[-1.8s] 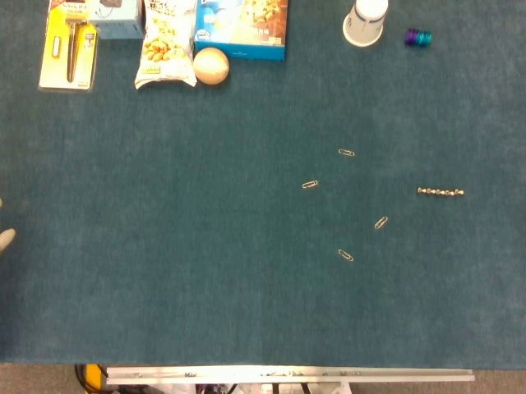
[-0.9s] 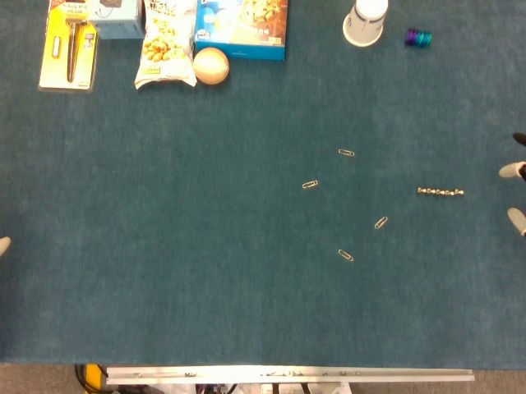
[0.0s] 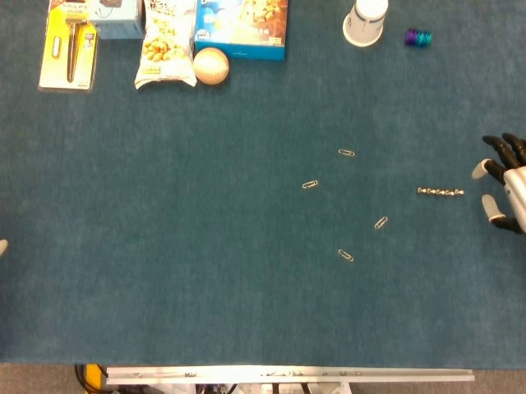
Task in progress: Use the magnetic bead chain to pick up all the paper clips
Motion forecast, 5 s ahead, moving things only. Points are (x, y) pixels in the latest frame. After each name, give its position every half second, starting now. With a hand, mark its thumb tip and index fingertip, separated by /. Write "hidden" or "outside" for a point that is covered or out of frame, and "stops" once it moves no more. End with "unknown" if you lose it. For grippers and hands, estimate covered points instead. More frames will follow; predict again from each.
right robot hand: (486, 198)/(474, 176) (483, 195)/(473, 175) (477, 201)/(472, 179) (472, 203)/(469, 179) (466, 201)/(462, 180) (460, 199)/(457, 180) (456, 199)/(453, 182) (455, 199)/(452, 185) stops

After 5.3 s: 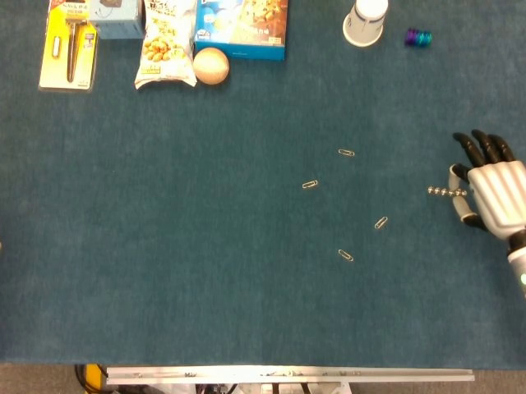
magnetic bead chain: (447, 192) (428, 210) (405, 218) (395, 221) (388, 230) (372, 243) (360, 253) (357, 252) (356, 238) (362, 203) (360, 181)
metal paper clip: (381, 222) (381, 222) (381, 222) (380, 223) (374, 230) (359, 243) (349, 251) (345, 251) (344, 236) (349, 202) (346, 180)
metal paper clip: (346, 255) (346, 255) (346, 255) (346, 255) (346, 255) (346, 255) (346, 255) (346, 254) (345, 240) (350, 206) (347, 184)
right robot hand: (457, 198)/(454, 189) (440, 217)/(434, 206) (415, 224)/(409, 214) (403, 226)/(398, 217) (398, 234)/(390, 226) (381, 249)/(374, 240) (369, 259)/(361, 250) (365, 257)/(358, 248) (366, 244)/(358, 234) (372, 209)/(364, 199) (367, 185)/(361, 176)

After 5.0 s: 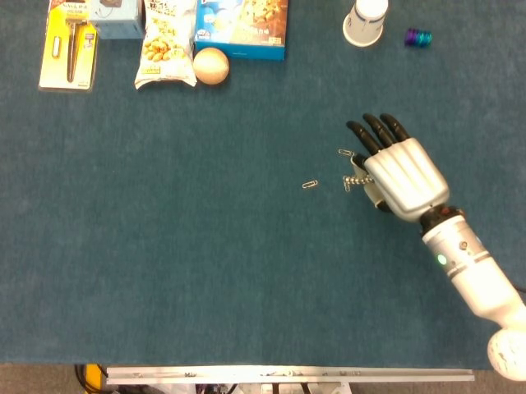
magnetic bead chain: (360, 181) (358, 167) (361, 154) (351, 150) (350, 151) (340, 163) (330, 176) (322, 179) (321, 178) (330, 174) (355, 173)
metal paper clip: (346, 180) (345, 167) (349, 155) (340, 152) (340, 153) (330, 164) (320, 176) (313, 180) (314, 179) (321, 175) (343, 173)
metal paper clip: (347, 184) (345, 172) (350, 159) (341, 156) (341, 156) (331, 167) (321, 180) (315, 184) (315, 181) (320, 177) (343, 175)
metal paper clip: (346, 153) (346, 153) (346, 153) (343, 153) (343, 154) (332, 165) (322, 178) (315, 181) (316, 180) (322, 176) (344, 174)
metal paper clip: (310, 185) (310, 185) (310, 185) (310, 185) (310, 185) (310, 185) (310, 185) (310, 185) (311, 184) (320, 179) (342, 176)
right robot hand: (367, 185)/(361, 176) (365, 172)/(359, 162) (367, 159)/(362, 149) (357, 155)/(353, 145) (356, 155)/(352, 146) (347, 167)/(342, 158) (337, 179)/(331, 171) (329, 182)/(323, 174) (328, 181)/(322, 173) (336, 178)/(330, 169) (361, 178)/(355, 168)

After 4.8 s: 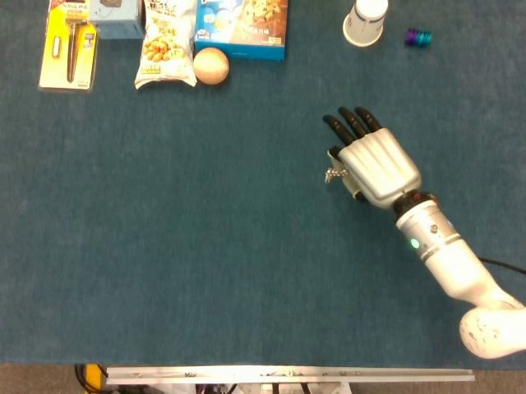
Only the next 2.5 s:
magnetic bead chain: (339, 173) (379, 172) (406, 175) (389, 172) stops
metal paper clip: (328, 174) (366, 172) (391, 173) (370, 162) stops
metal paper clip: (328, 176) (366, 174) (391, 176) (369, 163) stops
metal paper clip: (330, 175) (367, 173) (392, 175) (371, 164) stops
metal paper clip: (327, 177) (365, 175) (390, 176) (367, 162) stops
right robot hand: (345, 178)/(339, 168) (385, 177)/(379, 167) (411, 181)/(405, 170) (422, 186)/(406, 146) (489, 179)/(478, 132) outside

